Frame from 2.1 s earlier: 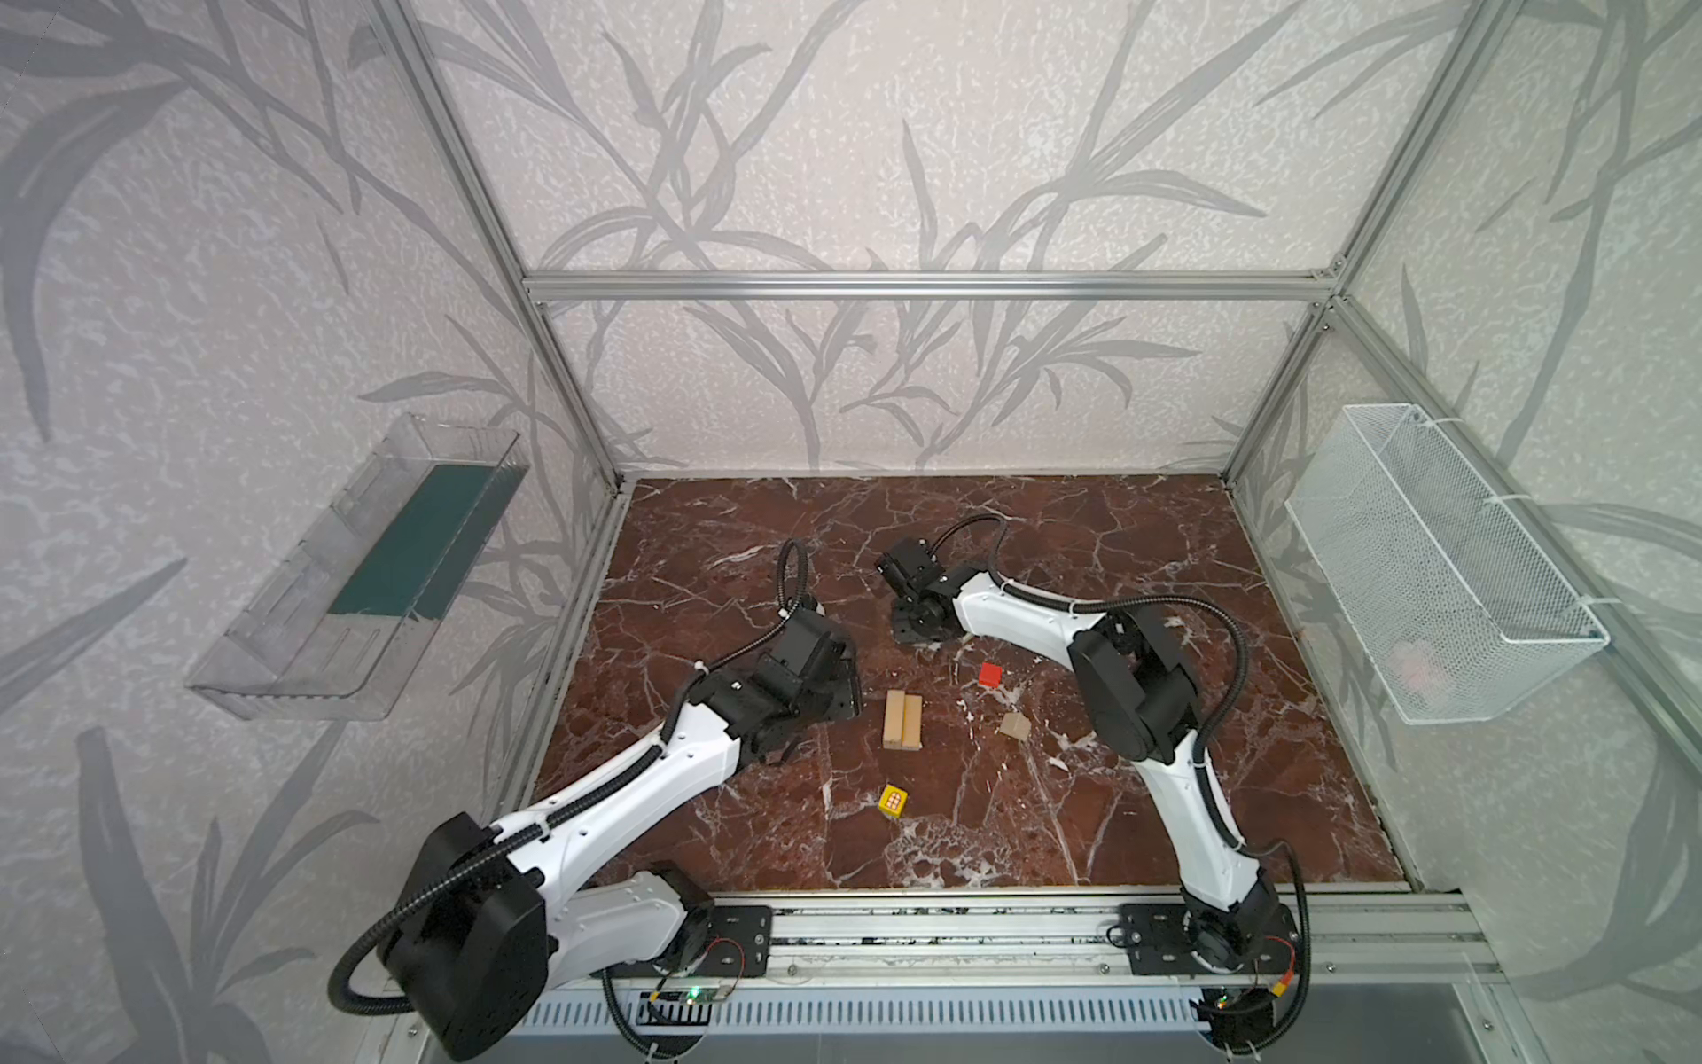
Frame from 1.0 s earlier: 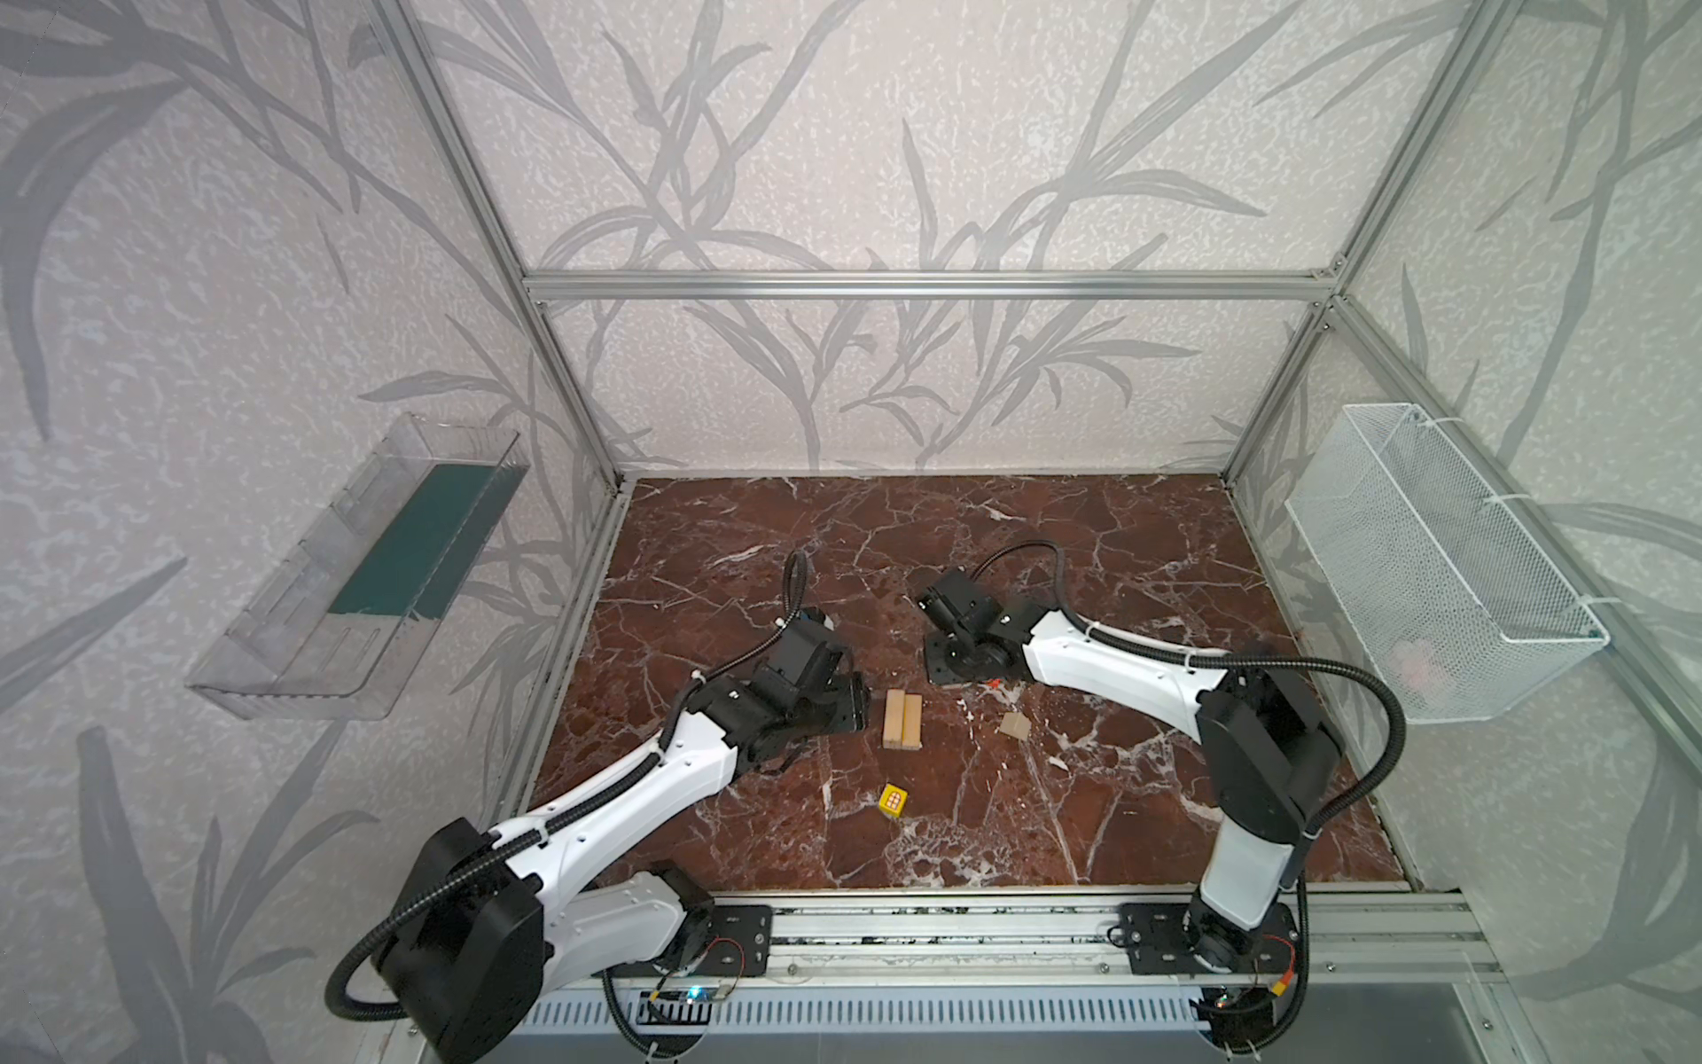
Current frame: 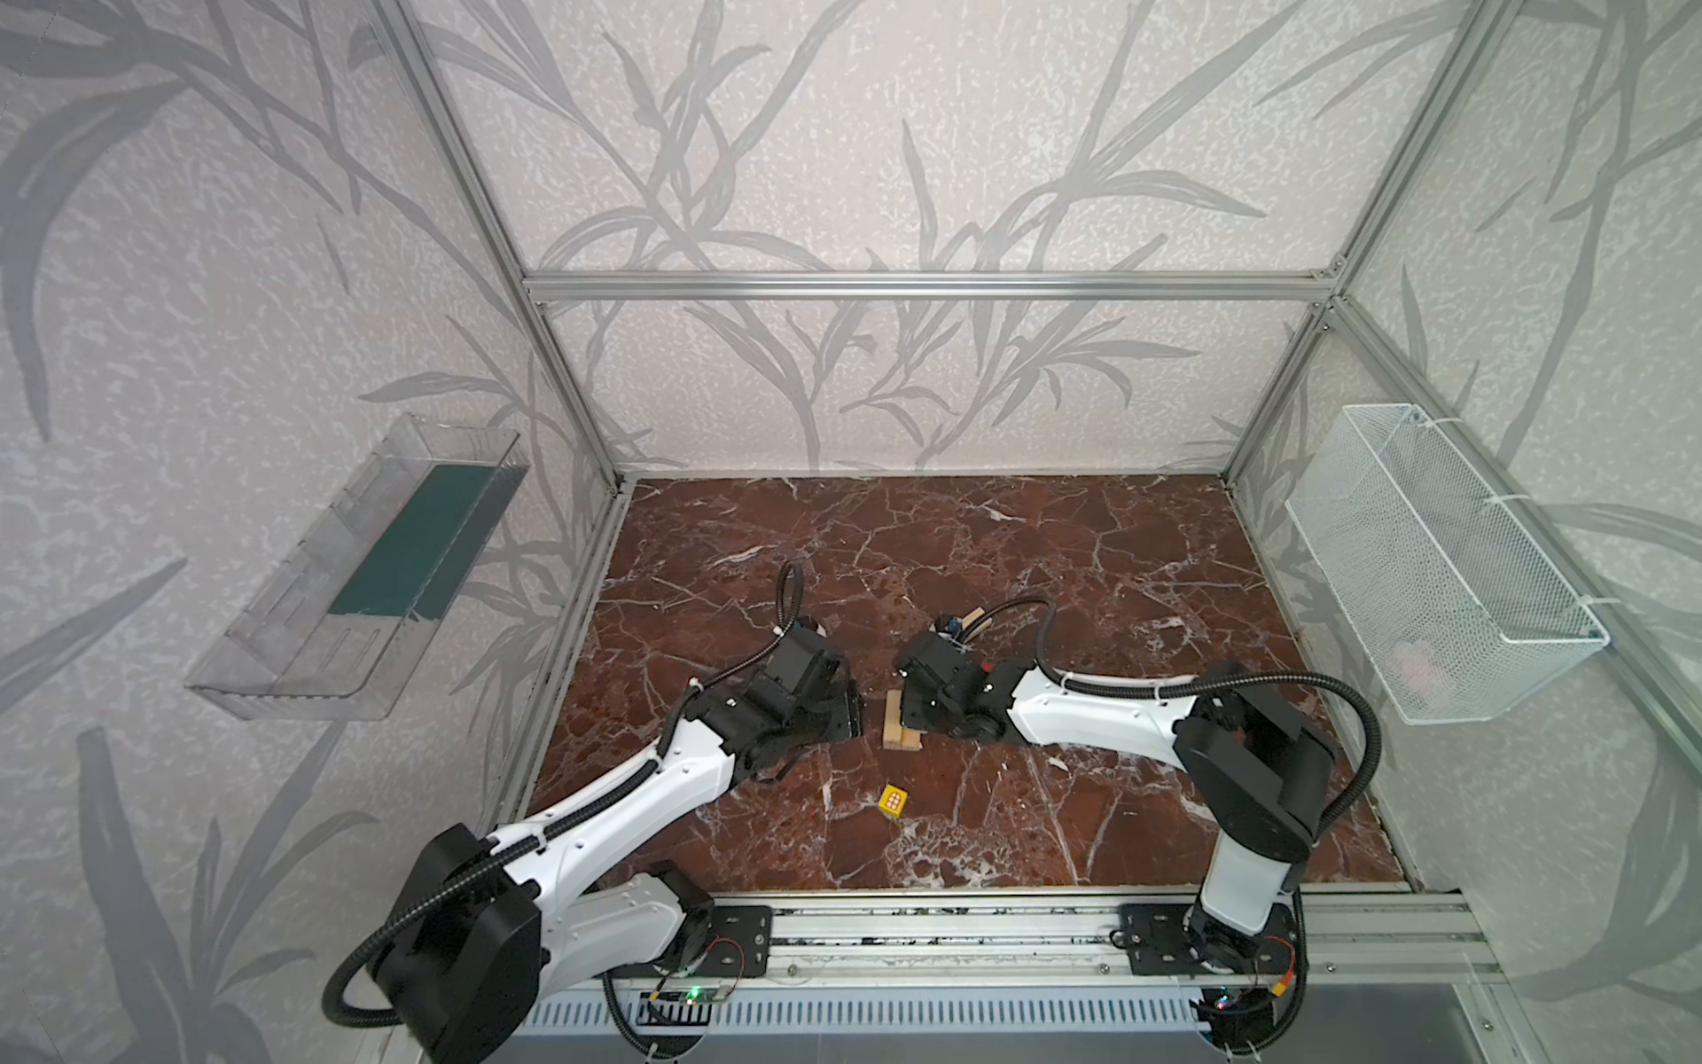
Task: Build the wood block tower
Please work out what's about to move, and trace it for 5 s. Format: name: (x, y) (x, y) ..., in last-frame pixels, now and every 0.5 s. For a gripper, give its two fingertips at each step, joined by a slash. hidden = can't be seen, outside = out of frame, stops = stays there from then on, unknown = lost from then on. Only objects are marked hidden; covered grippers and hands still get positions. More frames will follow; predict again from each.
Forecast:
narrow plain wood block: (910, 716) (910, 716) (910, 716) (910, 716) (912, 716) (917, 716) (918, 716) (920, 718) (928, 718) (937, 719) (943, 722)

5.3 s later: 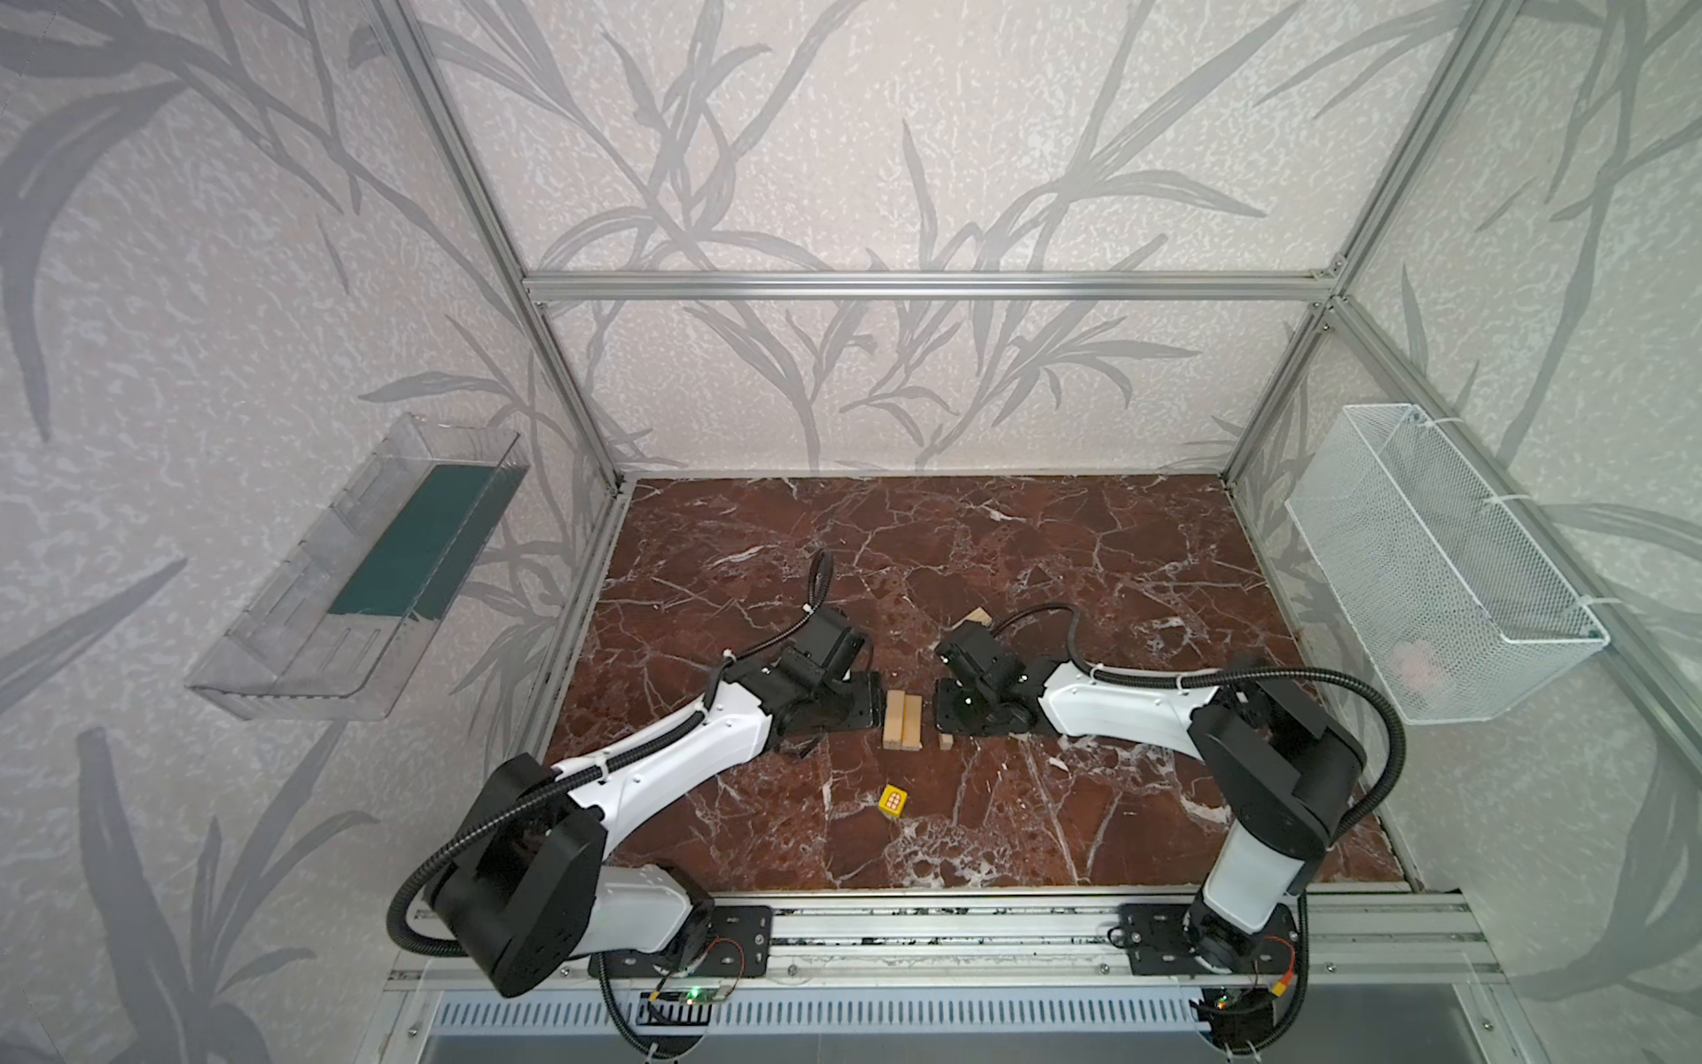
narrow plain wood block: (947, 724) (958, 726) hidden hidden hidden hidden hidden (912, 716) stops

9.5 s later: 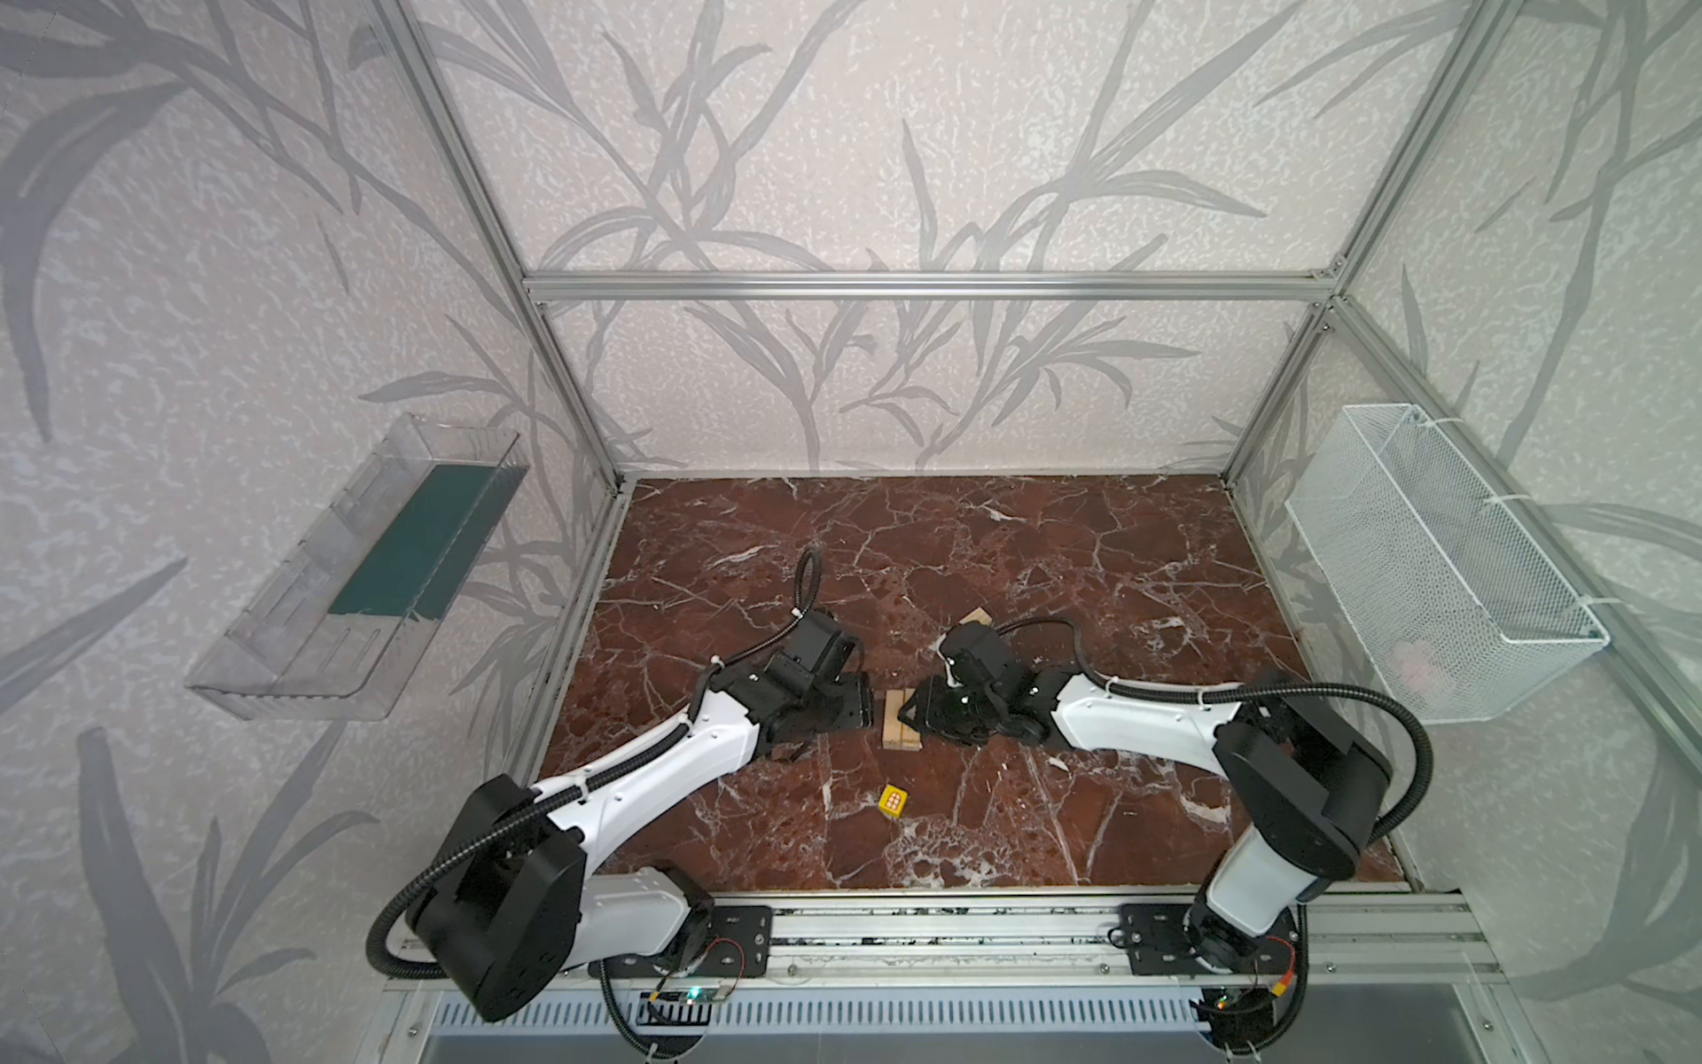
green block: hidden hidden (775, 686) (780, 686) (789, 686) (842, 690) (878, 698) (902, 705) stops
robot's left gripper: (828, 704)/(870, 700) (777, 658)/(828, 647) (756, 673)/(807, 662) (773, 683)/(799, 679) (782, 683)/(796, 681) (841, 677)/(855, 677) (890, 703)/(905, 705) (900, 701)/(915, 703) stops
robot's right gripper: (898, 716)/(921, 724) (929, 691)/(963, 690) (937, 710)/(972, 693) (937, 713)/(974, 690) (940, 711)/(977, 688) (961, 700)/(1003, 681) (968, 730)/(1007, 708) (968, 722)/(1011, 697) stops

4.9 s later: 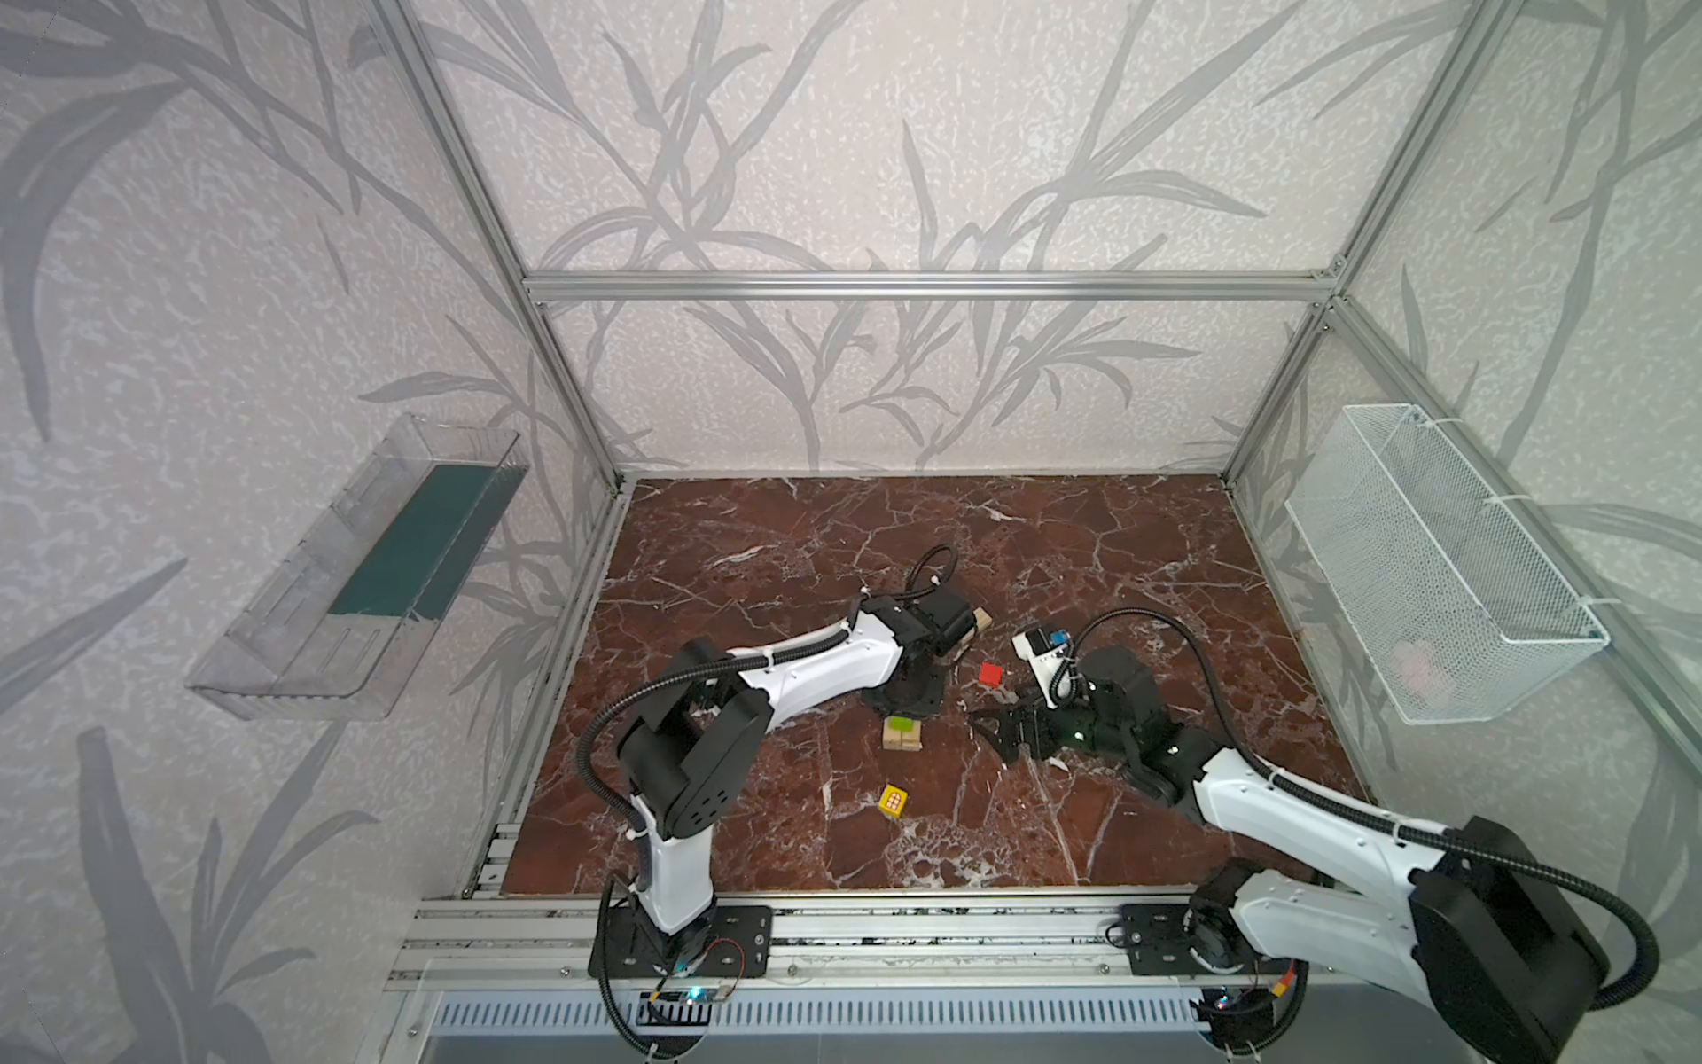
robot's left gripper: (900, 706)/(916, 709) (897, 706)/(921, 710) (896, 693)/(930, 697) (864, 663)/(906, 667) (823, 665)/(868, 665) (819, 662)/(865, 660) (813, 664)/(860, 660) stops
robot's right gripper: (970, 717)/(1014, 691) (971, 717)/(1014, 692) (981, 710)/(1029, 691) (964, 651)/(1023, 654) (953, 641)/(999, 653) (947, 620)/(987, 632) (947, 619)/(977, 625) stops

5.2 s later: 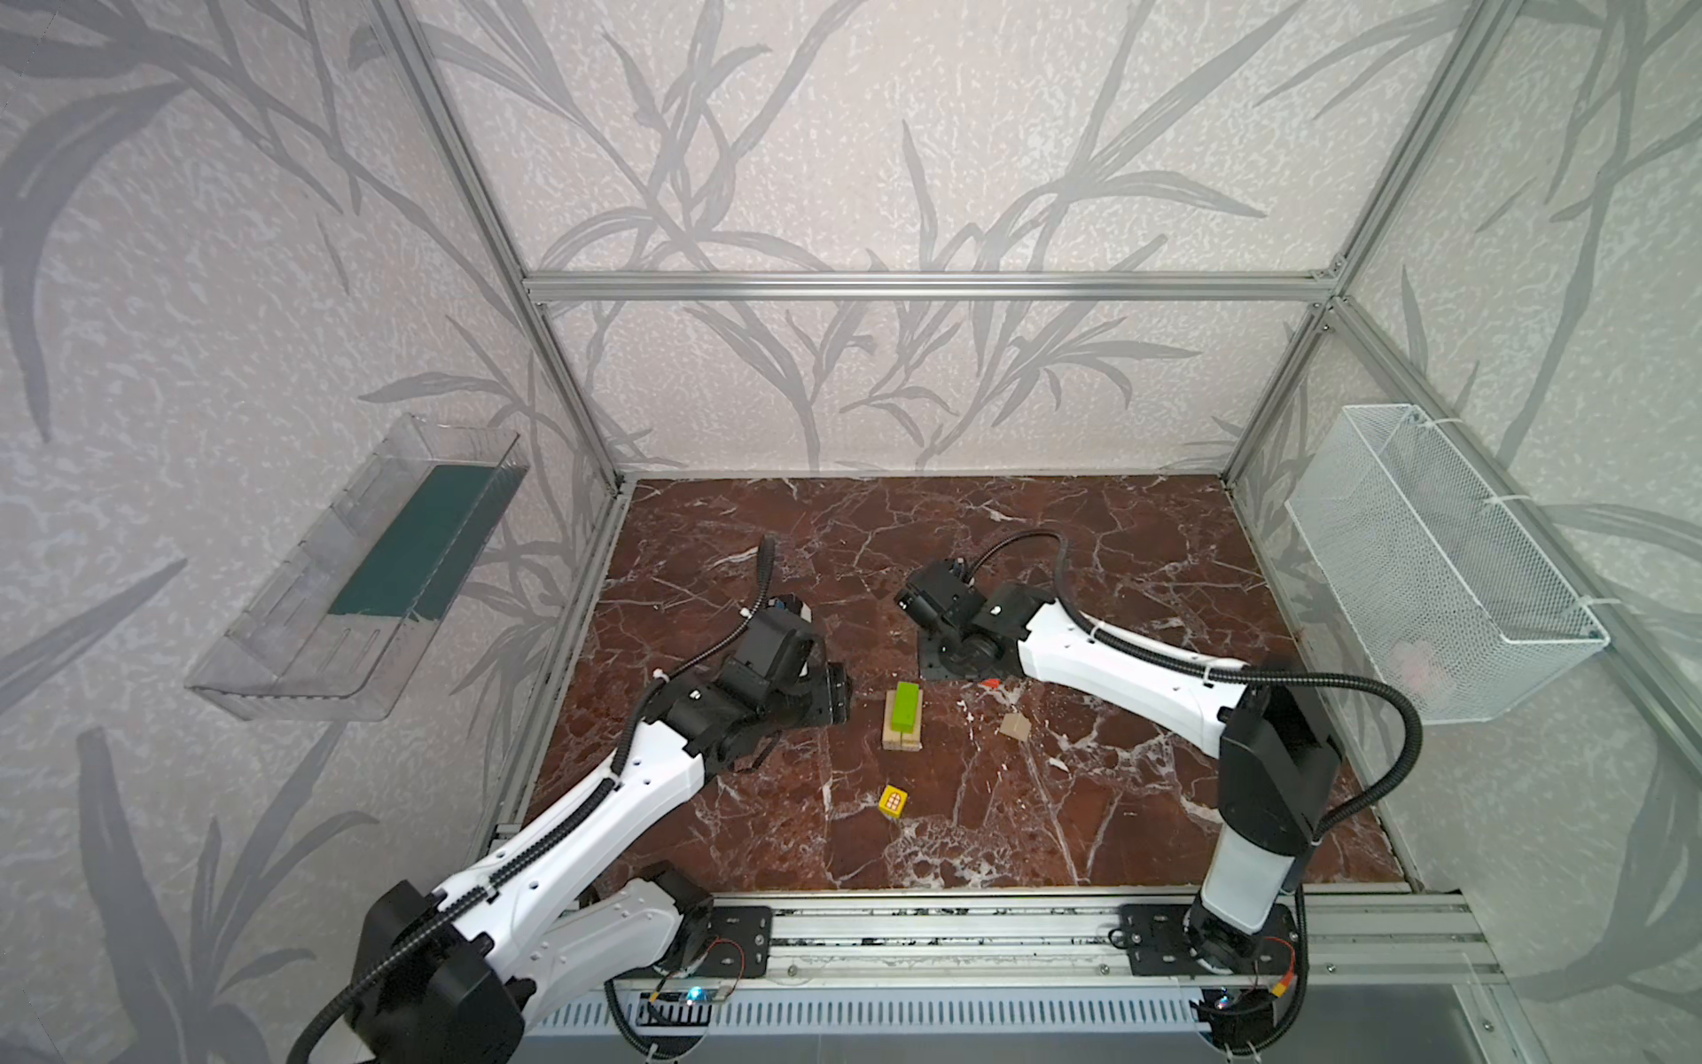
robot's left gripper: (799, 689)/(849, 685) (775, 706)/(827, 698) (762, 708)/(815, 698) (754, 705)/(808, 693) stops
robot's right gripper: (935, 657)/(957, 656) (909, 697)/(931, 699) (898, 699)/(920, 702) (898, 700)/(920, 703) (896, 699)/(918, 702) (890, 698)/(920, 703) (890, 699)/(918, 704) (892, 701)/(915, 704) (890, 701)/(912, 703) (885, 700)/(918, 702) (877, 682)/(925, 682)

